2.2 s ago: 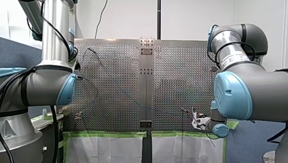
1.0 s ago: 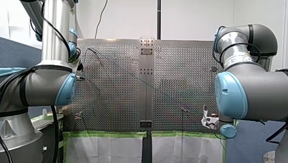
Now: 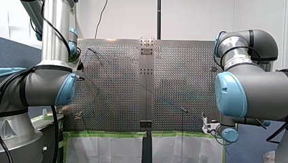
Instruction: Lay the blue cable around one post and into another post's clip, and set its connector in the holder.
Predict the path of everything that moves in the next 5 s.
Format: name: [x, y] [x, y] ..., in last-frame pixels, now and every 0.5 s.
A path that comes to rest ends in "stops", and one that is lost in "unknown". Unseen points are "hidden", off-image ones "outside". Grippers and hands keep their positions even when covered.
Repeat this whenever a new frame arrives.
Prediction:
blue cable: [124, 74] [118, 81] [118, 82] [118, 82] [120, 77] [124, 71] [124, 71] [124, 71] [123, 73] [121, 75] [119, 78]
robot's left gripper: [80, 69] [84, 59] [85, 60] [85, 59] [85, 68] [84, 74] [82, 78] [82, 81] [83, 83] [84, 79] [88, 69]

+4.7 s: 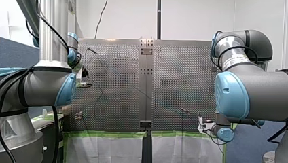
blue cable: [120, 77] [119, 79] [119, 80] [118, 80] [118, 81] [118, 81] [117, 82] [117, 82] [116, 84] stops
robot's left gripper: [85, 76] [89, 68] [90, 65] [93, 64] [92, 67] [92, 64] [91, 66] [87, 66] [80, 61] [77, 59] [77, 61]

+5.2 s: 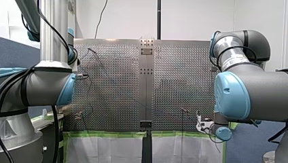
robot's left gripper: [76, 64] [80, 63] [85, 60] [81, 62] [78, 62] [85, 61] [87, 59] [82, 56] [83, 50] [85, 52] [79, 51]
robot's right gripper: [208, 123] [210, 122] [215, 122] stops

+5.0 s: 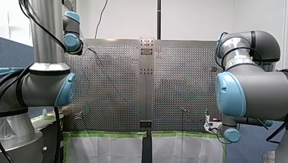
robot's left gripper: [79, 51] [82, 43] [82, 38] [87, 34] [89, 29] [90, 29] [89, 33] [89, 34] [89, 34] [89, 34] [92, 31]

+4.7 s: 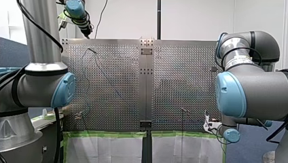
robot's left gripper: [89, 33] [95, 30] [103, 32] [112, 51] [117, 62] [121, 76] [128, 78] [138, 79] [149, 85] [164, 92] [166, 101]

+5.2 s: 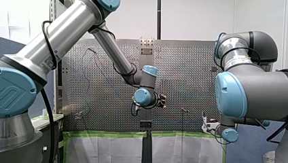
robot's left gripper: [164, 102] [164, 107] [171, 114] [171, 119] [168, 133] [166, 142] [169, 127] [168, 123] [167, 121] [167, 118] [167, 118]
robot's right gripper: [213, 124] [213, 124] [214, 119] [215, 118] [215, 118] [215, 118] [214, 118] [214, 118] [215, 118] [216, 117] [218, 116]

